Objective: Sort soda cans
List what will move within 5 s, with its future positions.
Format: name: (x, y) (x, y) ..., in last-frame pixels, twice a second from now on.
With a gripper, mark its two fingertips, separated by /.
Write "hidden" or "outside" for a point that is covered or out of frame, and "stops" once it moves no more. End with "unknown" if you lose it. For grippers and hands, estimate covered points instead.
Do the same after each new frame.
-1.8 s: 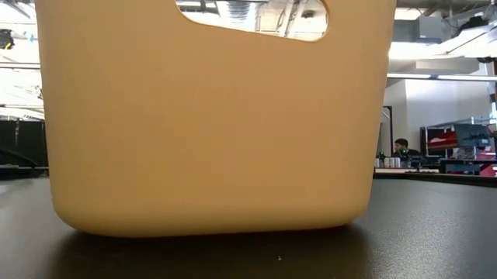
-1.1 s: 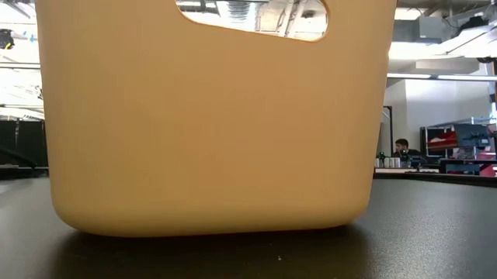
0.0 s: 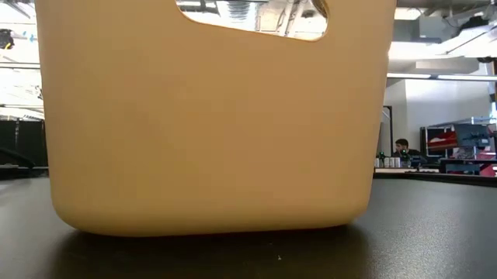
red Coca-Cola can: (334, 2) (303, 14) (294, 11) (262, 6) (231, 1) (194, 27) hidden hidden hidden hidden hidden
left gripper: outside outside outside outside outside (200, 8)/(210, 31) (150, 59)/(168, 70) outside outside outside (92, 68)/(92, 66)

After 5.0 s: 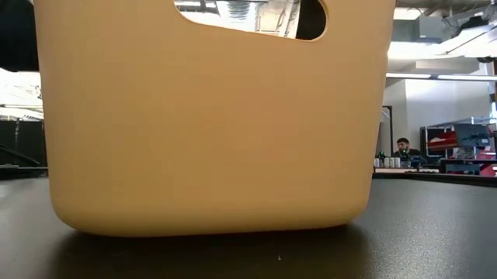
yellow plastic bin: (214, 112) (246, 113) (316, 120) (368, 130) (407, 136) (422, 137) (437, 139) (445, 140) (442, 140) stops
red Coca-Cola can: hidden hidden hidden hidden (394, 119) (416, 127) (437, 135) (449, 141) (444, 143) stops
red Coca-Cola can: hidden hidden hidden (286, 113) (356, 112) (378, 123) (399, 133) (411, 140) (409, 141) stops
red can with black patch: hidden hidden hidden (235, 126) (288, 125) (320, 133) (353, 140) (373, 145) stops
left gripper: (92, 68)/(92, 66) (93, 72)/(93, 68) (92, 73)/(93, 68) (100, 74)/(101, 69) (118, 78)/(121, 73) (130, 89)/(135, 82) (142, 99)/(149, 90) (153, 108)/(160, 97) (162, 115)/(167, 101) (170, 120)/(173, 104) (174, 117)/(176, 102)
right gripper: (318, 85)/(334, 85) (304, 95)/(315, 95) (319, 94)/(327, 94) (356, 85)/(364, 85) (398, 80)/(406, 80) (427, 95)/(434, 95) (456, 109)/(462, 109) (464, 114)/(470, 114) (441, 104)/(446, 104) (422, 97)/(427, 97) outside

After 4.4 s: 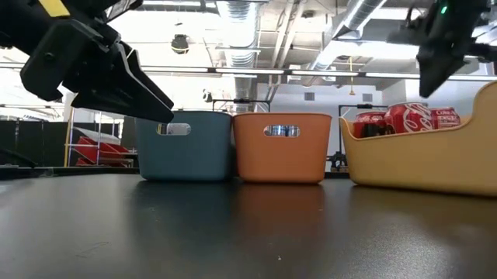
yellow plastic bin: (439, 141) (439, 141) (439, 141) (433, 143) (409, 146) (382, 149) (378, 150) (378, 150) (378, 150) (376, 150) (374, 150)
red Coca-Cola can: (441, 144) (441, 144) (441, 144) (441, 144) hidden hidden (379, 151) (377, 151) (377, 151) (375, 151) (373, 151)
red Coca-Cola can: (407, 143) (407, 143) (407, 143) (392, 144) (370, 146) hidden hidden hidden hidden hidden hidden
red can with black patch: (372, 146) (372, 146) (372, 146) (363, 148) (346, 151) (342, 153) hidden hidden hidden hidden hidden
left gripper: (169, 120)/(172, 105) (173, 117)/(175, 103) (177, 114)/(178, 101) (181, 113)/(181, 100) (184, 113)/(182, 100) (181, 117)/(180, 102) (179, 139)/(178, 121) (192, 162)/(195, 157) (194, 164)/(197, 160) (194, 141)/(198, 136) (195, 117)/(198, 113)
right gripper: (422, 97)/(427, 97) outside outside outside (441, 126)/(446, 126) (392, 130)/(397, 130) (393, 119)/(398, 119) (412, 93)/(417, 93) (408, 120)/(413, 120) (401, 127)/(406, 127) (393, 134)/(398, 134)

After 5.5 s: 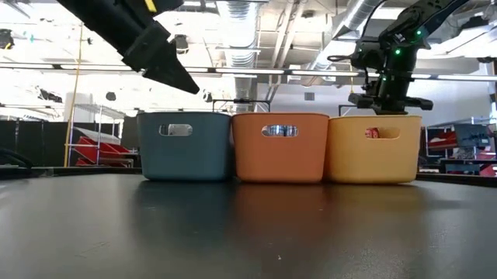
yellow plastic bin: (371, 150) (363, 149) stops
orange plastic bin: (280, 147) (270, 147) (266, 147) stops
teal plastic bin: (186, 146) (176, 146) stops
left gripper: (195, 93)/(198, 89) (197, 95)/(200, 91) (216, 102)/(220, 97) (245, 122)/(248, 117) (250, 100)/(254, 96) (213, 34)/(218, 22) (177, 39)/(180, 31) (151, 47)/(153, 42) (139, 61)/(140, 57) (125, 60)/(127, 55) (125, 70)/(126, 65)
right gripper: (386, 141)/(391, 141) (380, 141)/(385, 141) (391, 141)/(396, 141) (390, 135)/(394, 135) (384, 108)/(388, 108) (371, 16)/(376, 17) (367, 7)/(371, 10) (372, 8)/(374, 12) (380, 27)/(382, 31) (380, 35)/(381, 39) (379, 54)/(380, 58)

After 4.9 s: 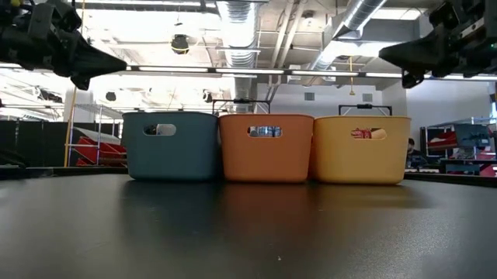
right gripper: (379, 52)/(381, 56) (378, 61)/(379, 65) (380, 64)/(382, 68) (385, 63)/(387, 67) (390, 62)/(392, 66) stops

